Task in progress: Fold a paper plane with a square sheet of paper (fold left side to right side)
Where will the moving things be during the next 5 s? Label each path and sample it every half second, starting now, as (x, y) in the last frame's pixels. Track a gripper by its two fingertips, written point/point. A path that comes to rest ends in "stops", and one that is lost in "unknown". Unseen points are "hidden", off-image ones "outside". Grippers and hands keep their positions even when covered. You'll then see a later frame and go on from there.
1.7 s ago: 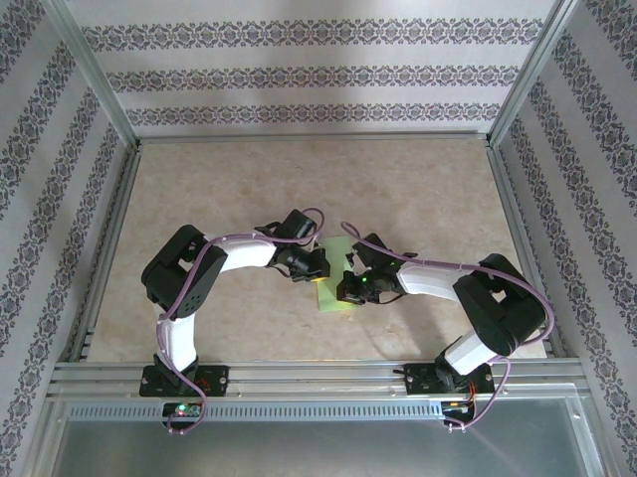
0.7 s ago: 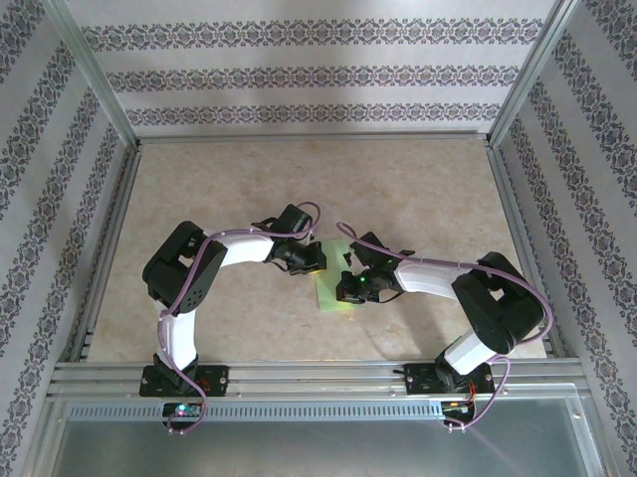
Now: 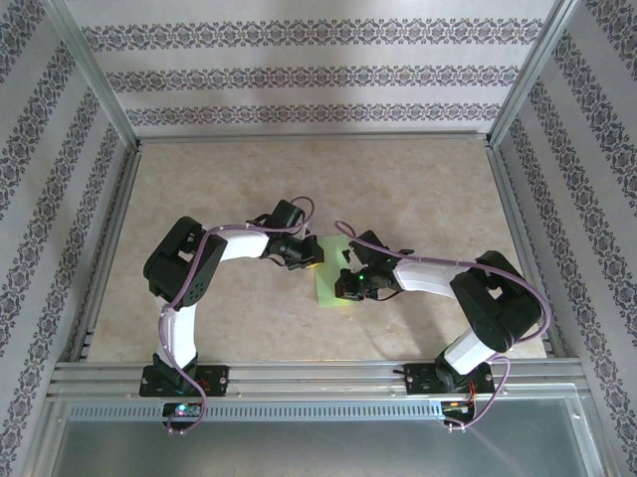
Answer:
robot's left gripper: (321, 262)/(323, 261) (310, 242)/(311, 241) (308, 240)/(309, 240) (323, 246)/(324, 246) (321, 243)/(322, 243) (315, 235)/(317, 235) (306, 235)/(307, 235) (322, 273)/(324, 273) stops
robot's right gripper: (338, 296)/(339, 296) (338, 295)/(338, 295) (338, 295)/(338, 295) (338, 295)/(338, 295) (338, 295)/(338, 295) (338, 295)/(338, 295) (337, 295)/(338, 295) (337, 295)/(337, 295) (337, 295)/(337, 295) (347, 279)/(355, 282) (356, 298)/(366, 303)

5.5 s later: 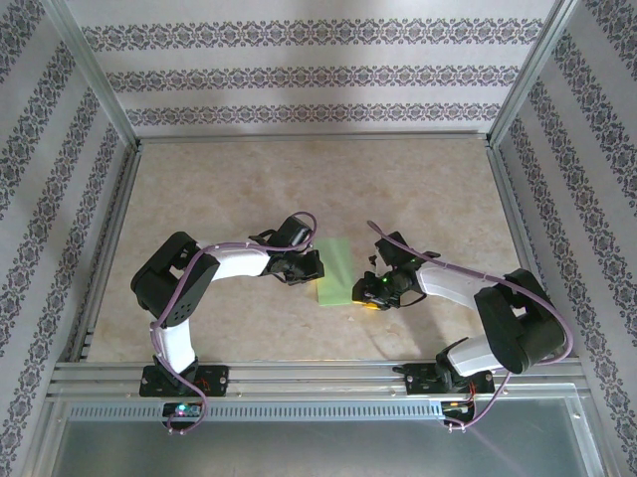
robot's left gripper: (321, 277)/(322, 276) (321, 277)/(322, 276) (321, 277)/(322, 276) (321, 277)/(322, 276) (321, 277)/(322, 276) (321, 277)/(322, 276) (321, 277)/(322, 276) (321, 277)/(322, 276) (321, 272)/(323, 271) (320, 285)/(322, 284) (318, 291)/(320, 290)

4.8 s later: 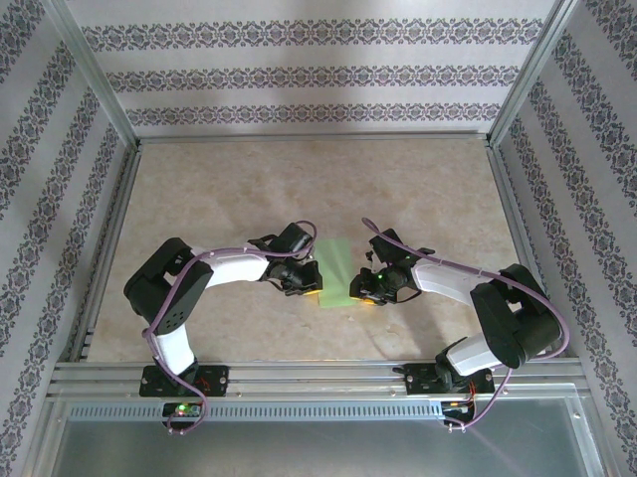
robot's left gripper: (318, 290)/(321, 290) (318, 291)/(320, 290) (318, 291)/(320, 290) (318, 291)/(320, 290) (318, 291)/(320, 290) (318, 291)/(320, 290) (318, 291)/(320, 290) (317, 291)/(320, 290) (317, 272)/(333, 275) (348, 288)/(365, 301) (351, 291)/(359, 298)
robot's right gripper: (352, 296)/(361, 300) (350, 295)/(358, 298) (351, 295)/(360, 298) (351, 296)/(359, 300) (346, 292)/(354, 297) (344, 286)/(351, 291) (341, 266)/(347, 270) (342, 263)/(344, 264) (348, 263)/(348, 263) stops

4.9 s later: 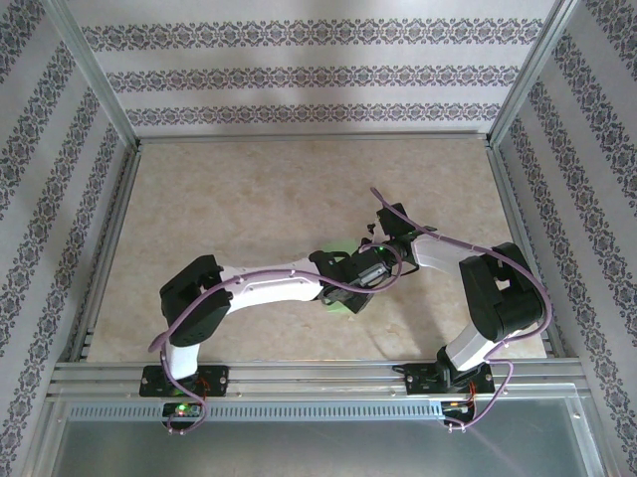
robot's left gripper: (350, 289)/(362, 298) (355, 295)/(355, 295) (353, 296)/(353, 296) (347, 292)/(347, 292) (348, 290)/(349, 290) (343, 289)/(343, 289) (336, 289)/(336, 289) (334, 289)/(334, 289) (333, 282)/(333, 282) stops
robot's right gripper: (351, 267)/(351, 267) (350, 265)/(354, 267) (375, 244)/(383, 250) (371, 288)/(371, 289) (360, 305)/(360, 305) stops

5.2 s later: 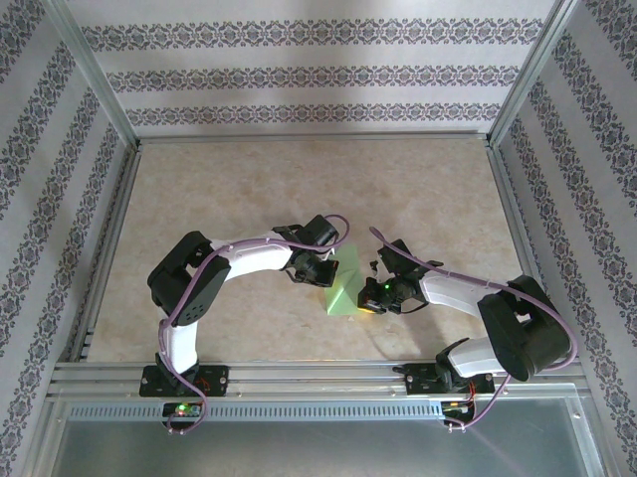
robot's right gripper: (359, 307)/(359, 308) (359, 307)/(359, 307) (358, 307)/(359, 307) (358, 307)/(359, 307) (358, 307)/(359, 307) (358, 307)/(359, 307) (358, 307)/(359, 307) (359, 292)/(360, 292) (343, 288)/(344, 288) stops

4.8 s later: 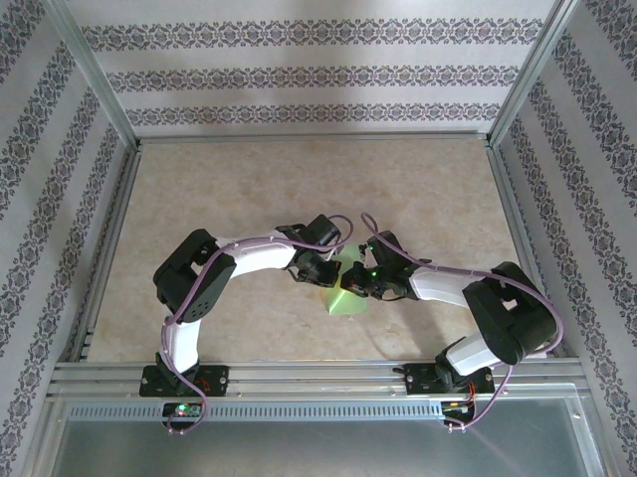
robot's left gripper: (331, 284)/(332, 284) (331, 284)/(332, 284) (329, 283)/(333, 284) (322, 276)/(325, 276) (339, 304)/(340, 304) (340, 304)/(341, 304) (336, 307)/(337, 307) (334, 307)/(335, 307) stops

